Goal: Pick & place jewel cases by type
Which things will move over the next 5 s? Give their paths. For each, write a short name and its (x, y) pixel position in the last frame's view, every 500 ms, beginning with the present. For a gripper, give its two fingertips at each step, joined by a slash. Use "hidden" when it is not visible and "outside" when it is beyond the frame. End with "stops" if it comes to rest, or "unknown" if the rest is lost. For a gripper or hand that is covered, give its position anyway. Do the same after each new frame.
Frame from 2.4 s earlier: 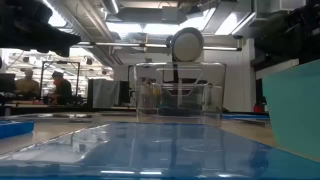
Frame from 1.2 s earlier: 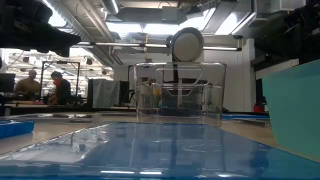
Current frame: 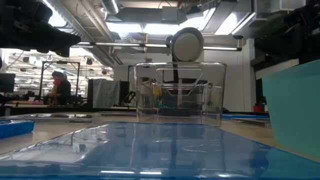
robot's left gripper: (81, 41)/(81, 41) (81, 41)/(81, 41) (81, 41)/(81, 41) (85, 36)/(85, 36) (89, 28)/(89, 28) (83, 2)/(83, 2) outside (47, 46)/(47, 46) (57, 53)/(57, 53) (82, 45)/(82, 45) (100, 41)/(100, 41)
robot's right gripper: (259, 45)/(256, 47) (259, 45)/(256, 47) (259, 42)/(256, 45) (261, 40)/(258, 43) (256, 26)/(254, 30) (234, 9)/(233, 12) outside (143, 16)/(142, 19) (162, 36)/(162, 38) (183, 40)/(183, 42) (217, 55)/(217, 56)

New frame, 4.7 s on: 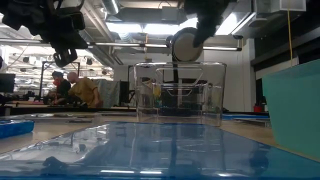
clear plastic bin: (180, 93) (180, 93) (180, 93) (180, 93) (180, 93) (180, 93) (180, 93) (180, 93) (179, 93) (178, 90) (194, 85)
blue jewel case: (158, 153) (158, 153) (158, 153) (158, 153) (158, 153) (158, 153) (158, 153) (158, 153) (158, 153) (154, 153) (136, 153)
round gooseneck lamp: (186, 53) (186, 53) (181, 53) (161, 55) stops
robot's left gripper: (87, 48)/(87, 48) (114, 33)/(114, 33) (120, 45)/(120, 45) (116, 50)/(116, 50) (114, 54)/(114, 54) (100, 53)/(100, 53) (79, 63)/(79, 63) (47, 65)/(47, 65) (23, 71)/(26, 66) (6, 85)/(11, 84) outside/(3, 88)
robot's right gripper: (197, 48)/(197, 49) (224, 53)/(224, 54) (187, 44)/(187, 45) (154, 34)/(154, 36) (130, 13)/(130, 15) (112, 46)/(112, 46) (113, 62)/(113, 62) (105, 85)/(105, 85) (104, 101)/(104, 101) (112, 108)/(111, 108) (134, 113)/(132, 113)

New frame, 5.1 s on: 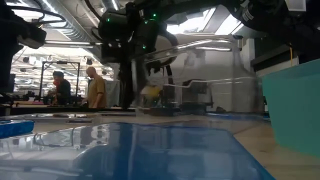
clear plastic bin: (197, 84) (191, 86) (186, 87) (186, 87) (186, 87) (187, 88) (189, 94) (194, 98) stops
clear jewel case: (53, 118) (53, 118) (53, 118) (53, 118) (53, 118) (53, 118) (53, 118) (54, 118) (58, 118) (62, 118) (66, 118)
robot's left gripper: outside/(3, 88) (1, 89)/(7, 87) (0, 89)/(5, 87) (9, 88)/(13, 86) (5, 88)/(8, 86) (15, 87)/(19, 85) (15, 87)/(20, 85) (18, 86)/(25, 84) (8, 96)/(20, 93) outside/(4, 117) (20, 116)/(31, 115)
robot's right gripper: (125, 108)/(124, 108) (118, 90)/(117, 90) (112, 60)/(110, 60) outside outside (183, 59)/(182, 60) (166, 92)/(166, 92) (131, 75)/(130, 75) (122, 90)/(121, 90) (123, 104)/(123, 104) (125, 106)/(125, 106)

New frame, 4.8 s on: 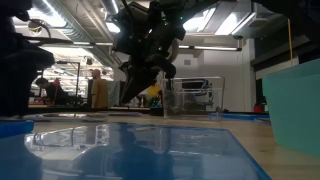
clear jewel case: (64, 118) (69, 118) (70, 118) (72, 118) (75, 118) (78, 118) (81, 118) (84, 118) (85, 107) (101, 90) (105, 83)
robot's left gripper: (13, 117)/(24, 116) (26, 114)/(37, 112) (57, 112)/(66, 110) (47, 107)/(57, 106) (49, 119)/(60, 116) (53, 119)/(64, 115) (59, 117)/(69, 113) (64, 114)/(74, 110) (70, 96)/(79, 92) (91, 71)/(100, 65) (102, 68)/(110, 61)
robot's right gripper: (124, 104)/(123, 104) (130, 117)/(130, 117) (128, 119)/(127, 119) (127, 119)/(127, 119) (124, 117)/(124, 117) (126, 121)/(125, 121) (126, 125)/(125, 125) stops

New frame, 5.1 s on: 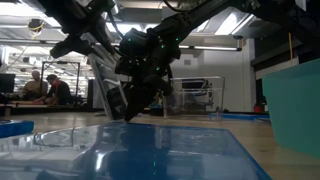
clear jewel case: (106, 82) (105, 82) (106, 81) (114, 81) (114, 81) (115, 81) (103, 96) (88, 109) (70, 116) (69, 118) (74, 118)
robot's left gripper: (104, 67)/(113, 60) (103, 70)/(112, 64) (102, 72)/(112, 64) (111, 67)/(120, 58) (117, 60)/(126, 50) (114, 67)/(124, 59) (96, 78)/(106, 73) (76, 95)/(88, 90) (48, 106)/(61, 102) (31, 97)/(42, 94) (16, 109)/(24, 108)
robot's right gripper: (126, 126)/(126, 126) (127, 127)/(127, 127) (129, 128)/(129, 128) (129, 128)/(129, 128) (129, 128)/(129, 128) (132, 129)/(132, 129) (137, 131)/(136, 131) (138, 131)/(137, 131) (137, 131)/(137, 131) (131, 128)/(131, 128) (121, 124)/(121, 124)

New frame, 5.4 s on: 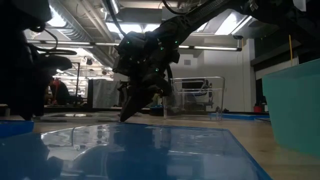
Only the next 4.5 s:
clear jewel case: (77, 118) (80, 117) (81, 116) (86, 114) (89, 112) (93, 105) (103, 94) (111, 87) (114, 85) (113, 84)
robot's left gripper: (34, 122)/(42, 120) (40, 122)/(47, 120) (41, 114)/(49, 112) (50, 111)/(57, 108) (57, 108)/(64, 104) (66, 96)/(72, 92) (83, 78)/(89, 73) (92, 79)/(102, 67) (97, 76)/(108, 62) (101, 71)/(111, 57)
robot's right gripper: (125, 126)/(125, 126) (127, 127)/(127, 126) (128, 127)/(128, 127) (130, 127)/(129, 127) (131, 128)/(131, 128) stops

